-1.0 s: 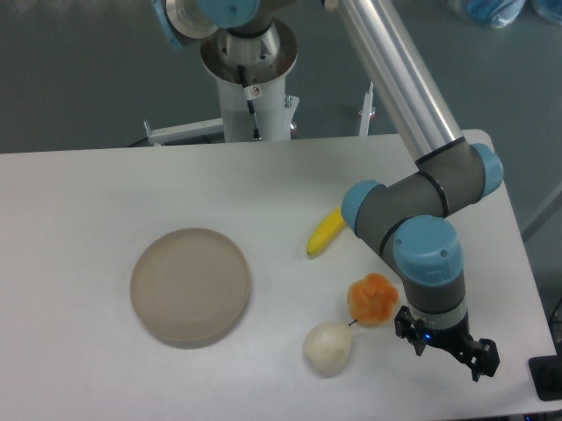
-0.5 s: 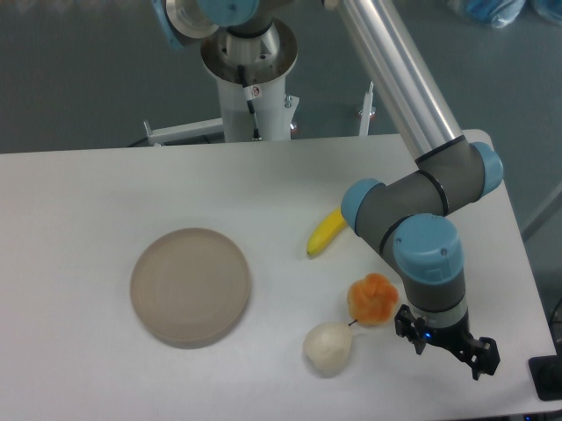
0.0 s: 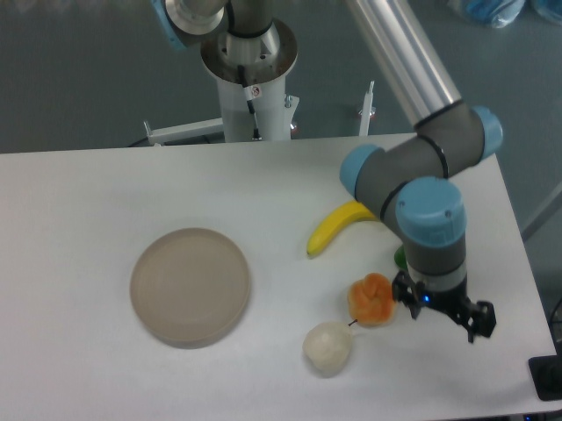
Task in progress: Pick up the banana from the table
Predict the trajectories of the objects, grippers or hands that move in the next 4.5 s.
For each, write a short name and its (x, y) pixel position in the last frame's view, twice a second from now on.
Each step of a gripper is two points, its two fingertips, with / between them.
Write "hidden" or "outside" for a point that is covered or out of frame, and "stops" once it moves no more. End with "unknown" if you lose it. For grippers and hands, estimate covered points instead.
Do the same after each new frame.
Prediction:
yellow banana: (345, 222) (345, 222) (345, 222) (345, 222) (345, 222) (345, 222) (351, 220) (358, 224) (371, 250) (376, 275)
gripper: (473, 342)/(420, 319) (425, 280)/(379, 255) (372, 236)/(338, 207) (365, 225)/(336, 195) (363, 216)/(334, 187) (363, 218)/(338, 193) (357, 213)/(346, 202) (365, 216)/(353, 205) (380, 240)/(365, 230) (383, 264)/(366, 255)

